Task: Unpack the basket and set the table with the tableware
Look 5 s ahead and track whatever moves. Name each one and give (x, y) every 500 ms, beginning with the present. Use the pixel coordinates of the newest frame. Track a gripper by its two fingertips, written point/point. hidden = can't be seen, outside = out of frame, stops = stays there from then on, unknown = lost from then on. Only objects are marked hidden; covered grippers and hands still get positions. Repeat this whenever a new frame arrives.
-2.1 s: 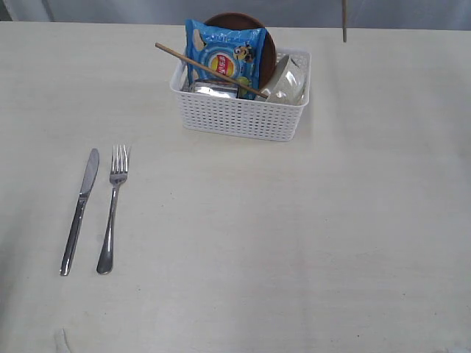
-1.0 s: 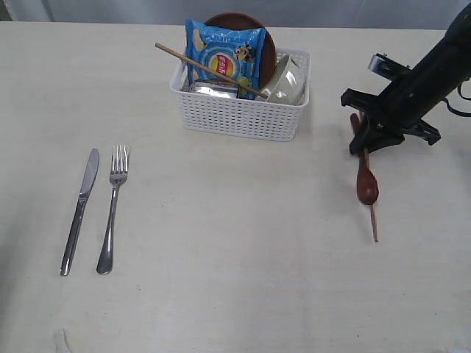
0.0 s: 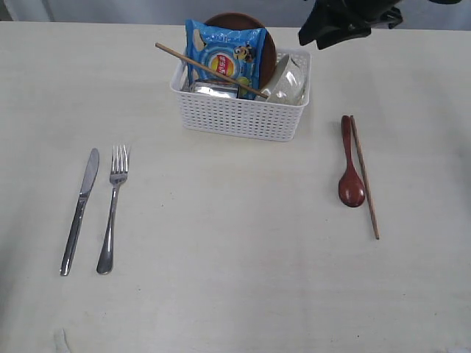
wooden chopstick: (211, 71) (211, 71) (211, 71) (210, 71) (210, 73) (210, 73) (214, 79) (219, 91) stops
blue bag of chips: (224, 61) (223, 61) (223, 61) (223, 61) (222, 63) (223, 61) (247, 39) (287, 4) (331, 29) (354, 53) (351, 61)
brown wooden plate: (236, 52) (236, 52) (236, 52) (236, 52) (234, 55) (232, 55) (252, 34) (286, 1) (341, 35) (360, 64) (355, 74)
white bowl: (283, 86) (283, 86) (283, 86) (281, 86) (282, 86) (283, 86) (279, 87) (272, 90) stops
steel cup: (214, 96) (214, 96) (214, 96) (214, 96) (213, 97) (212, 99) (212, 96) (213, 90) (214, 85) stops
robot's right gripper: (298, 39)/(316, 44) (277, 30)/(298, 30) (281, 61)/(300, 55) (256, 22)/(274, 13) (241, 42)/(263, 32) (247, 40)/(253, 36) outside outside (372, 23)/(376, 26) (397, 60)/(402, 63) (376, 71)/(393, 85)

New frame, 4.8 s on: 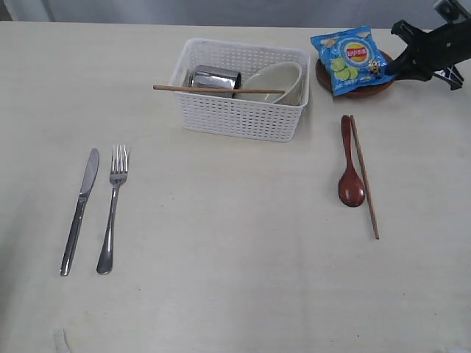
wooden chopstick: (219, 90) (219, 90) (218, 90) (217, 91) (217, 91) (227, 79) (244, 28) (373, 54) (405, 152) (388, 188) (385, 190)
robot's right gripper: (384, 71)/(390, 76) (391, 42)/(411, 55) outside (186, 65)/(198, 46) (153, 104)/(158, 78) (156, 82)/(156, 78) (142, 2)/outside outside (382, 108)/(386, 109) (367, 134)/(376, 135) (358, 88)/(382, 93)

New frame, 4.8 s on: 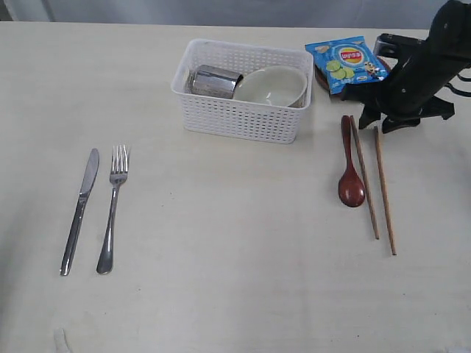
white bowl: (270, 93) (270, 93) (270, 93) (269, 94) (269, 95) (271, 90) (274, 60) (238, 65) (189, 179) (181, 203) (187, 207)
robot's right gripper: (359, 125)/(383, 130) (307, 25)/(331, 27) (271, 42)/(293, 36) (274, 82)/(294, 75) (276, 73)/(296, 64) (283, 83)/(290, 80) (294, 30)/(296, 29) (265, 10)/(268, 9) (205, 156)/(207, 155) (207, 169)/(209, 168) (210, 180)/(234, 171)

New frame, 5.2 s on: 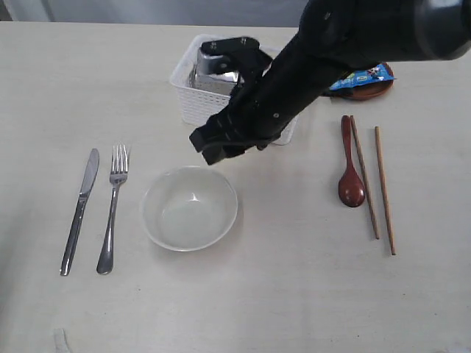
dark red wooden spoon: (350, 168) (350, 168) (350, 168) (345, 168) (332, 95) (222, 146) (188, 176) (179, 195) (177, 201) stops
wooden chopstick: (365, 177) (365, 177) (365, 177) (365, 177) (377, 177) stops
robot's right gripper: (207, 162)/(232, 152) (316, 50)/(345, 51) (342, 139)/(355, 141) (336, 163)/(349, 163) (345, 108)/(351, 108) (204, 135)/(210, 132) (168, 188)/(172, 183) (153, 187)/(177, 161) (192, 18)/(221, 3) (231, 39)/(255, 38) (218, 67)/(238, 74)

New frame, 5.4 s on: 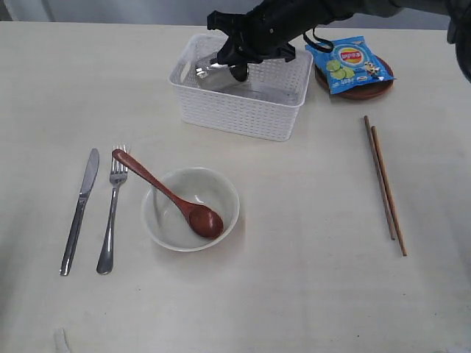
steel cup: (221, 71) (224, 24) (105, 73) (116, 81) (122, 91) (119, 105) (119, 106) (113, 102) stops
robot's right gripper: (220, 62)/(224, 63) (212, 11)/(215, 11) (89, 75)/(92, 72) (89, 98)/(91, 96) (100, 105)/(103, 104) (100, 112)/(102, 110) (92, 121)/(110, 107) (85, 95)/(106, 80) (93, 28)/(94, 27) outside (371, 127)/(390, 127)

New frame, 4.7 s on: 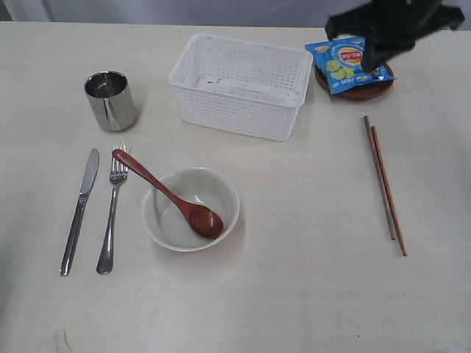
wooden chopstick: (380, 177) (380, 177) (380, 177) (377, 177) (372, 177) (354, 138) (337, 99) (290, 118) (222, 175) (193, 188) (186, 195)
wooden chopstick: (389, 191) (389, 191) (389, 191) (392, 192) (399, 194) (425, 160) (450, 126) hidden hidden hidden hidden
robot's right gripper: (361, 63)/(361, 63) (364, 144)/(388, 144) (366, 157)/(382, 157) (363, 143)/(379, 144) (359, 156)/(375, 157) (344, 157)/(347, 157) (326, 76)/(330, 75) (201, 127)/(203, 122) (189, 203)/(188, 199) (156, 184)/(156, 179) (159, 199)/(159, 194)

